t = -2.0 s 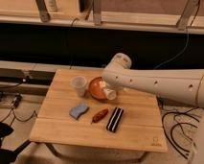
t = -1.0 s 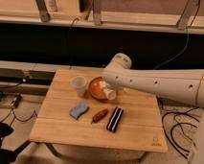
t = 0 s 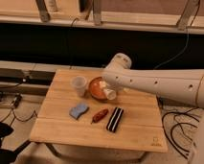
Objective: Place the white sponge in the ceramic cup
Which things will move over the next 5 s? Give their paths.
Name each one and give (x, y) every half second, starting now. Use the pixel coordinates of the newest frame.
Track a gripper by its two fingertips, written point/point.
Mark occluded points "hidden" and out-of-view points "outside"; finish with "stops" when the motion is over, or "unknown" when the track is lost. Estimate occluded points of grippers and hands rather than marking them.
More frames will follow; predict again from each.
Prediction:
robot's right gripper: (103, 88)/(125, 91) (94, 90)/(116, 90) (74, 95)/(95, 94) (70, 95)/(91, 95) (80, 102)/(101, 102) (74, 112)/(95, 112) (66, 111)/(87, 112) (65, 108)/(85, 111) (70, 106)/(90, 108) (72, 107)/(91, 109) (74, 110)/(88, 111)

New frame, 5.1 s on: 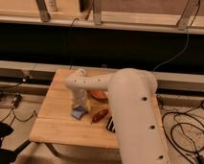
blue-grey sponge: (80, 111) (78, 108) (78, 99) (73, 92) (68, 86) (62, 80) (67, 75) (77, 66) (79, 69) (80, 73) (80, 78)
robot's right gripper: (75, 110)/(87, 111) (80, 110)/(81, 110) (80, 97)/(82, 97) (84, 89)/(85, 89) (74, 78)/(76, 78) (64, 76)/(66, 76) (70, 71)/(71, 71) (83, 61)/(84, 61) (82, 65)/(84, 65) (85, 69)/(86, 69) (84, 71)/(85, 71)

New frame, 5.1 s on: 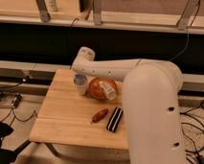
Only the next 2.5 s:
robot's right gripper: (83, 72)/(85, 72) (83, 73)/(84, 73) (86, 73)/(87, 73) (81, 74)/(92, 72) (77, 74)/(96, 72) (77, 74)/(96, 72)

